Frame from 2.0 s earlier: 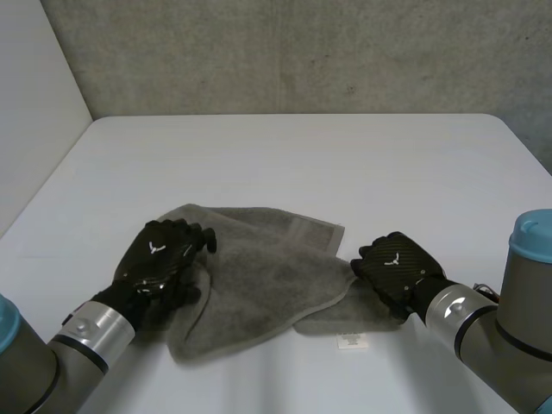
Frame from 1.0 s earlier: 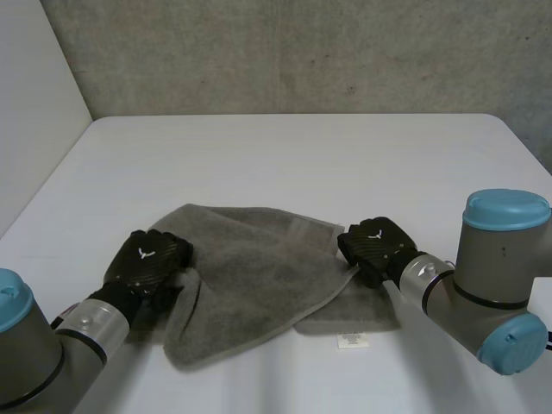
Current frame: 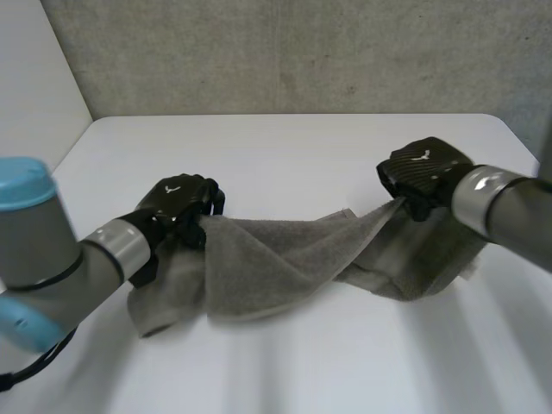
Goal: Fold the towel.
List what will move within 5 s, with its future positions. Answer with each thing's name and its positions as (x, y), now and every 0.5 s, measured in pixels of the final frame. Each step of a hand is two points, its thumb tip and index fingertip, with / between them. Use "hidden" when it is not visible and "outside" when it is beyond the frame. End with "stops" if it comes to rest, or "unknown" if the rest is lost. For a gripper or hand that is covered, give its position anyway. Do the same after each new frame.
gray towel: (302, 263) (285, 253) (272, 244) (274, 243) (270, 242) (269, 241) (279, 227) (292, 226) (268, 108) (268, 116) (283, 181)
left robot hand: (201, 244)/(216, 217) (200, 248)/(218, 192) (202, 249)/(220, 177) (214, 239)/(221, 203) (201, 221)/(204, 188) (202, 215)/(206, 181) (187, 184)/(193, 158) (169, 176)/(178, 157) outside (169, 212)/(185, 193) (165, 227)/(183, 204)
right robot hand: (417, 217)/(394, 196) (402, 225)/(381, 202) (389, 232)/(371, 207) (390, 238)/(370, 212) (390, 240)/(370, 213) (388, 245)/(367, 218) (400, 204)/(379, 176) (415, 188)/(390, 160) outside (405, 219)/(386, 190) (423, 229)/(403, 198)

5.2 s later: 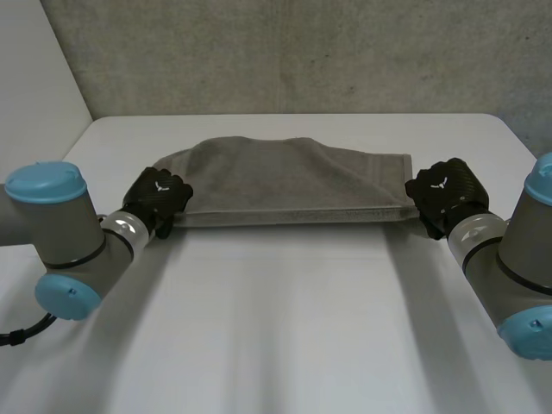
gray towel: (285, 184) (288, 191) (289, 191) (299, 182) (304, 174) (299, 172) (293, 169) (304, 202) (300, 221) stops
left robot hand: (163, 236)/(181, 211) (159, 245)/(176, 218) (149, 244)/(167, 218) (120, 193)/(138, 162) (104, 156)/(121, 123) (115, 159)/(131, 130) (126, 162)/(141, 136) (100, 182)/(122, 148) (139, 195)/(156, 166) (163, 199)/(178, 147) (160, 199)/(177, 117)
right robot hand: (435, 236)/(415, 204) (444, 240)/(425, 207) (449, 238)/(430, 207) (482, 194)/(460, 161) (499, 162)/(476, 129) (479, 165)/(459, 136) (460, 169)/(442, 142) (486, 183)/(462, 151) (447, 204)/(429, 178) (440, 184)/(422, 136) (456, 228)/(430, 170)

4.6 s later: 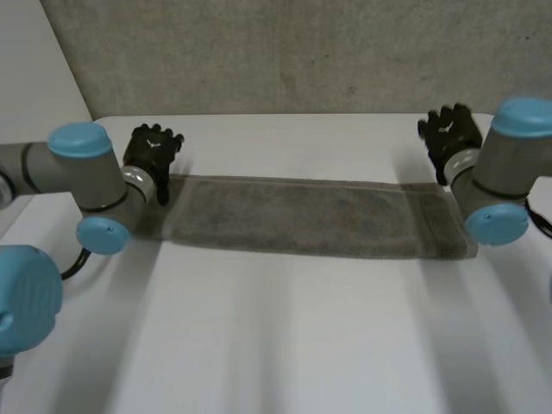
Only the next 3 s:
gray towel: (300, 216) (300, 216) (300, 216) (379, 225) (354, 226) (341, 230) (321, 236)
left robot hand: (163, 203)/(180, 138) (160, 198)/(176, 112) (169, 235)/(184, 150) (167, 238)/(181, 152) (173, 240)/(189, 151) (175, 241)/(191, 153) (180, 238)/(197, 148)
right robot hand: (442, 183)/(422, 123) (460, 239)/(432, 181) (454, 260)/(436, 224) outside (302, 235)/(279, 197) (415, 267)/(381, 213) (371, 223)/(348, 179)

